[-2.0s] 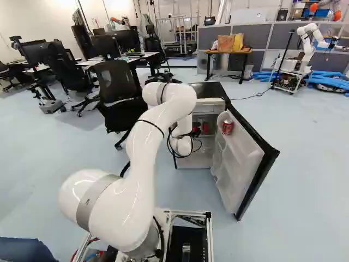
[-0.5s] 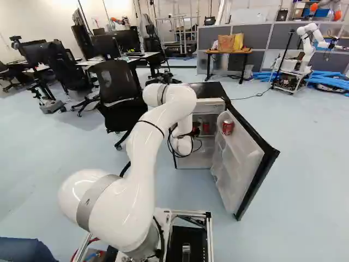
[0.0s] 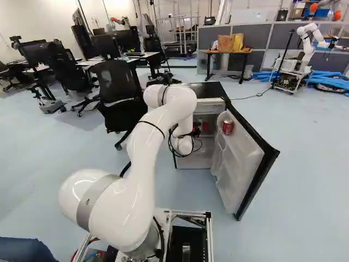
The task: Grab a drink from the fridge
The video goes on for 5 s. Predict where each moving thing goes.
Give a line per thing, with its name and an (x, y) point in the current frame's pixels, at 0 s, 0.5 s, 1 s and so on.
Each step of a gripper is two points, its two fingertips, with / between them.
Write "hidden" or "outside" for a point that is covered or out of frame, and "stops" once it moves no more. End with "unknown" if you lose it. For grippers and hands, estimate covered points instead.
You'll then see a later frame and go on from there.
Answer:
robot gripper: (188, 130)/(201, 130) (189, 130)/(201, 130) (190, 129)/(201, 129) (191, 129)/(199, 129) (192, 129)/(199, 129) (192, 128)/(198, 128) (191, 127)/(198, 127) (190, 127)/(197, 127) stops

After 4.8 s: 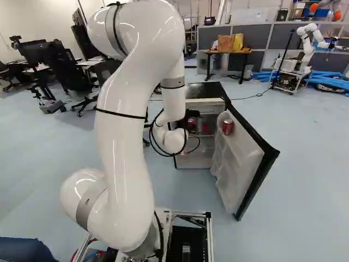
red soda can: (191, 124) (190, 124) (189, 120) (188, 116) (188, 112) (188, 108) (188, 102) (189, 98) (191, 94) (192, 91) (192, 90)
robot gripper: (187, 126)/(195, 126) (185, 125)/(194, 125) (184, 122)/(194, 122) (183, 117)/(193, 117) (183, 113)/(193, 113) (183, 109)/(193, 109) (183, 104)/(194, 104) (185, 100)/(194, 100) (186, 95)/(196, 95) (187, 92)/(197, 92) (188, 91)/(197, 91)

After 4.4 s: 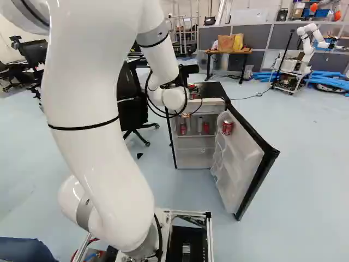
robot gripper: (187, 92)/(197, 92) (188, 91)/(197, 91) (188, 91)/(198, 91) (189, 90)/(198, 90) (188, 90)/(198, 90) (186, 90)/(200, 90) (185, 90)/(202, 90) (184, 90)/(203, 91) (185, 91)/(206, 92) (189, 92)/(213, 93) (196, 96)/(222, 97)

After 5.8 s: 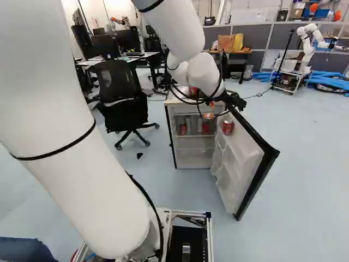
robot gripper: (212, 106)/(241, 111) (221, 109)/(250, 117) (230, 110)/(256, 122) (239, 110)/(263, 127) (246, 111)/(269, 130) (253, 112)/(274, 133) (259, 113)/(279, 135) (262, 115)/(281, 137) (259, 120)/(277, 142) (254, 123)/(272, 144) (250, 124)/(269, 145)

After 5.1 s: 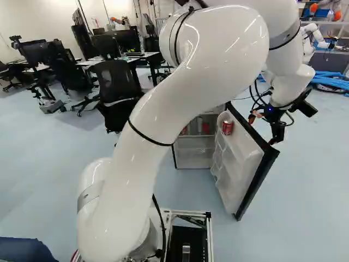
black mini fridge door: (242, 160) (239, 160) (231, 161) (224, 161) (217, 159) (210, 157) (207, 155) (205, 153) (203, 152) (201, 150) (200, 148)
robot gripper: (250, 124)/(268, 145) (246, 124)/(264, 145) (242, 125)/(257, 146) (236, 127)/(251, 147) (229, 128)/(245, 149) (223, 129)/(238, 150) (216, 131)/(231, 152) (209, 133)/(226, 153) (204, 135)/(222, 153) (198, 135)/(218, 152) (194, 135)/(214, 149)

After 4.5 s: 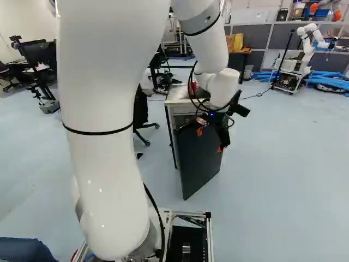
black mini fridge door: (201, 150) (200, 148) (199, 147) (198, 145) (198, 144) (197, 142) (197, 141) (197, 139) (197, 138) stops
robot gripper: (198, 135)/(218, 152) (194, 135)/(214, 149) (189, 134)/(210, 146) (184, 132)/(207, 142) (181, 130)/(203, 138) (178, 127)/(201, 133) (176, 123)/(198, 128) (173, 120)/(195, 124) (173, 117)/(195, 121) (174, 115)/(195, 117) (174, 113)/(195, 116)

